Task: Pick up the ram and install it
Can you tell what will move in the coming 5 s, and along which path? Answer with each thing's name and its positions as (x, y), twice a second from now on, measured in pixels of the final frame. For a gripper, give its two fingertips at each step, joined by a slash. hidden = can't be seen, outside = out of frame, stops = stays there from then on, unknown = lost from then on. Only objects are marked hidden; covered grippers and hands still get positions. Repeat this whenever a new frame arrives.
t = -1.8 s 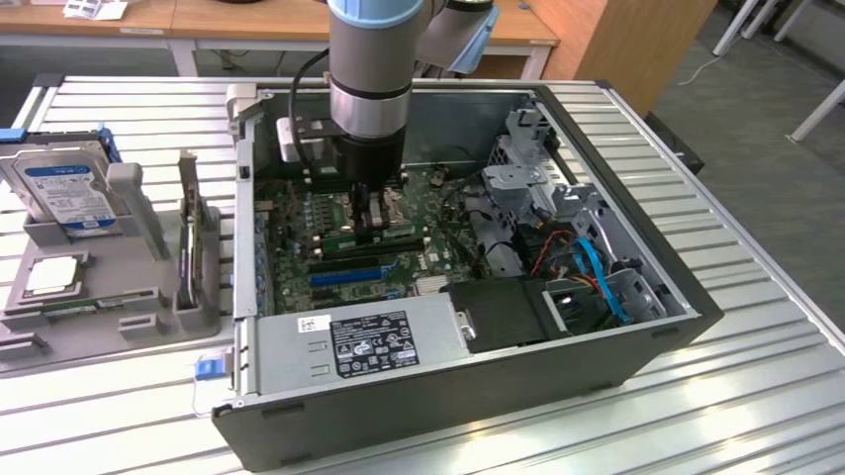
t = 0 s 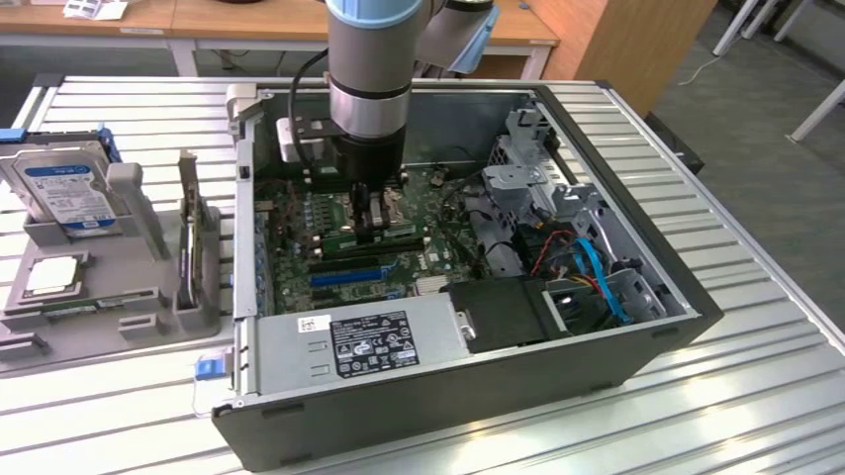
green RAM stick: (370, 237) (370, 234) (370, 231) (369, 226) (368, 223) (369, 223) (367, 223) stops
gripper: (363, 240)/(363, 242) (363, 238)/(363, 240) (363, 232)/(363, 234) (362, 226)/(363, 228) (362, 224)/(363, 226) (367, 224)/(367, 226) (361, 226)/(361, 228) (354, 226)/(355, 228) stops

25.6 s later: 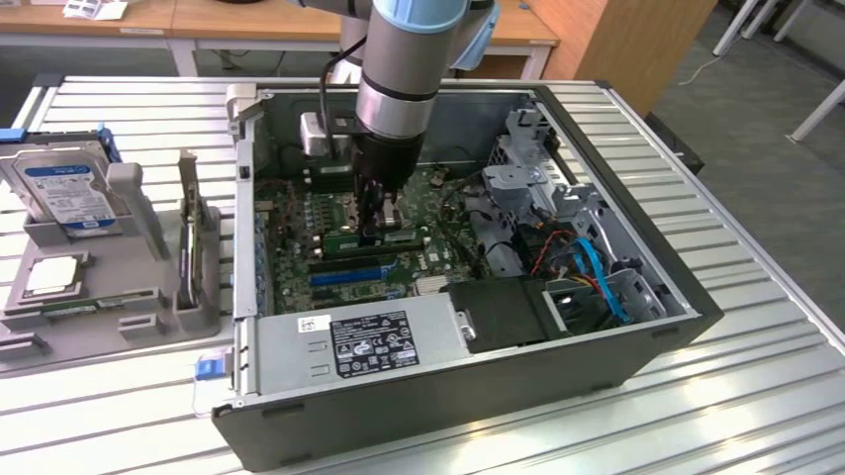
gripper: (364, 242)/(364, 244) (364, 242)/(364, 244) (362, 239)/(365, 248) (361, 234)/(366, 250) (363, 222)/(367, 238) (363, 215)/(368, 231) (364, 219)/(367, 227) (366, 223)/(366, 223) (370, 223)/(370, 223) stops

